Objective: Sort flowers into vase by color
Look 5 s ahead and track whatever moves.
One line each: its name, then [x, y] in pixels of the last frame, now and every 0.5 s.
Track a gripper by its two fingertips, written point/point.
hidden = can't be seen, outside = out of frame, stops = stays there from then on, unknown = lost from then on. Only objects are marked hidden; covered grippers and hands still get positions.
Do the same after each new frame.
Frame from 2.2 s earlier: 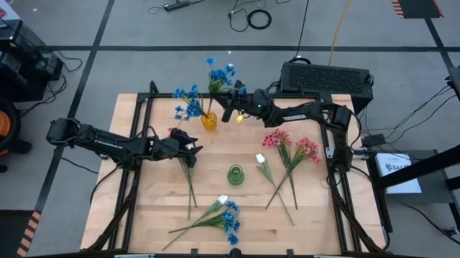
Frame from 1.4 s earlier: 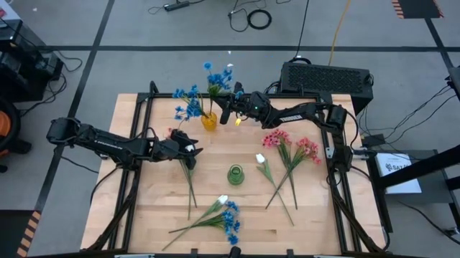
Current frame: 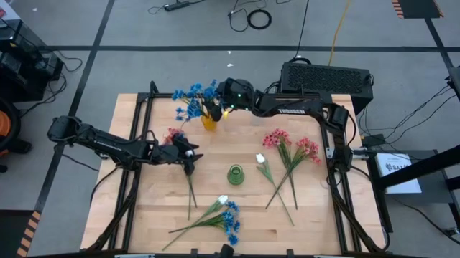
blue flower bunch: [211, 100] [217, 102] [220, 104] stops
blue flower bunch: [216, 223] [216, 223] [216, 223] [216, 223] [216, 223] [216, 223] [216, 223] [216, 224] [218, 206] [212, 176] [222, 177]
white tulip: [201, 219] [201, 219] [201, 219] [201, 219] [201, 219] [201, 219] [201, 219] [199, 215] [201, 204] [199, 196] [199, 196]
robot's left gripper: [199, 147]/[202, 156] [199, 152]/[202, 160] [201, 159]/[203, 168] [202, 182]/[201, 194] [203, 220]/[200, 232] [206, 222]/[204, 233] [207, 219]/[206, 229] [207, 219]/[207, 220] [209, 203]/[209, 204] [203, 174]/[203, 175] [222, 166]/[222, 167]
robot's right gripper: [202, 101]/[209, 90] [215, 97]/[223, 82] [234, 98]/[240, 80] [258, 146]/[261, 127] [255, 165]/[259, 145] [256, 170]/[258, 149] [255, 169]/[258, 149] [255, 169]/[258, 149] [255, 169]/[258, 149] [255, 169]/[257, 148] [246, 171]/[248, 148]

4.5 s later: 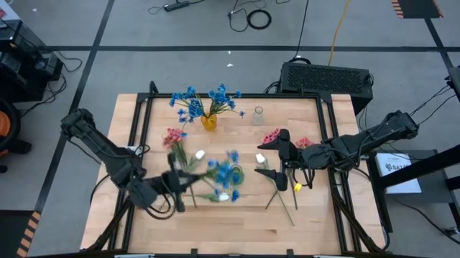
blue flower bunch: [212, 176] [222, 177] [231, 177] [237, 174] [239, 166] [237, 164] [236, 161] [235, 160] [233, 159] [224, 148] [215, 131]
robot's left gripper: [203, 174]/[203, 175] [222, 166]/[222, 167] [228, 172]/[228, 173] [230, 169]/[230, 171] [224, 156]/[224, 173] [231, 153]/[233, 173] [234, 154]/[236, 170] [234, 157]/[235, 165] [234, 160]/[234, 162] [222, 151]/[222, 153] [220, 122]/[221, 122]
robot's right gripper: [255, 169]/[257, 148] [246, 171]/[248, 148] [233, 181]/[232, 156] [231, 174]/[230, 164] [230, 168]/[230, 168] [229, 164]/[229, 164] [228, 161]/[228, 161] [228, 160]/[228, 159] [228, 161]/[228, 156] [237, 164]/[238, 150] [254, 162]/[254, 148]

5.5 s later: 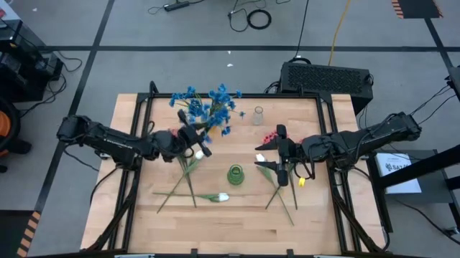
blue flower bunch: [212, 123] [212, 123] [213, 120] [214, 115] [215, 111] [214, 108] [210, 110] [208, 113] [208, 111] stops
robot's left gripper: [215, 122]/[216, 123] [217, 121]/[218, 122] [218, 113]/[219, 114] [218, 110]/[218, 110] [217, 109]/[217, 110] [211, 108]/[215, 110] [204, 111]/[213, 116] [201, 118]/[212, 124] [195, 125]/[208, 133] [196, 128]/[207, 138] [212, 153]/[216, 167]

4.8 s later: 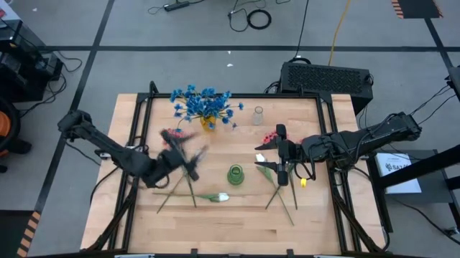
robot's left gripper: [201, 135]/[209, 148] [212, 153]/[215, 168] [199, 156]/[201, 169] [187, 175]/[189, 188] [188, 172]/[192, 184] [190, 172]/[193, 183] [186, 172]/[191, 182] [176, 172]/[183, 180] [176, 173]/[182, 180] [178, 175]/[180, 177] [180, 176]/[182, 179]
robot's right gripper: [255, 162]/[255, 150] [256, 163]/[257, 151] [261, 168]/[263, 158] [267, 174]/[270, 164] [280, 159]/[284, 151] [275, 158]/[282, 153] [270, 157]/[277, 150] [269, 161]/[275, 154] stops

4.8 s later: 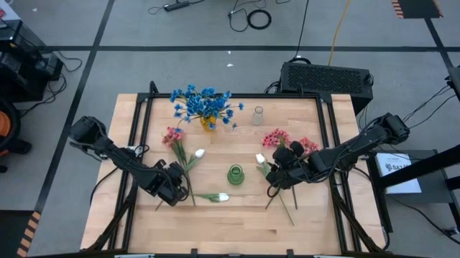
white tulip: [183, 175] [184, 174] [184, 173] [194, 167] [212, 176] [223, 184] [225, 183] [227, 182] [239, 173] [256, 156] [257, 128]
robot's left gripper: [179, 176]/[181, 177] [180, 176]/[183, 179] [181, 175]/[181, 175] [192, 162]/[192, 162] [216, 178]/[216, 178] [228, 182]/[228, 182] [229, 182]/[229, 182] [229, 181]/[229, 182] [225, 171]/[226, 178] [198, 153]/[206, 170] [203, 138]/[210, 153]
robot's right gripper: [268, 163]/[274, 156] [265, 164]/[271, 157] [264, 164]/[270, 157] [259, 166]/[264, 158] [243, 186]/[243, 172] [239, 196]/[237, 174] [234, 194]/[231, 173] [233, 186]/[232, 179] [232, 178]/[231, 177] [253, 148]/[253, 147] [286, 91]/[287, 90]

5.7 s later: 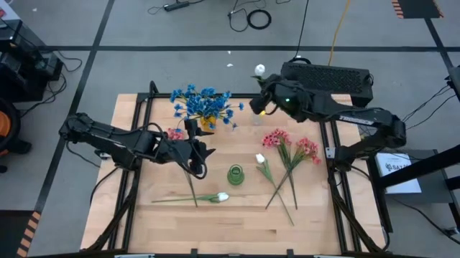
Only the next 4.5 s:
white tulip: [260, 88] [257, 90] [254, 92] [253, 95] [253, 99] [253, 102] stops
robot's right gripper: [258, 81]/[259, 81] [253, 85]/[254, 84] [251, 88]/[252, 87] [250, 90]/[251, 90] [251, 92]/[254, 90] [249, 94]/[257, 88] [258, 105]/[266, 96] [268, 142]/[274, 132] [275, 169]/[282, 161] [268, 178]/[276, 171]

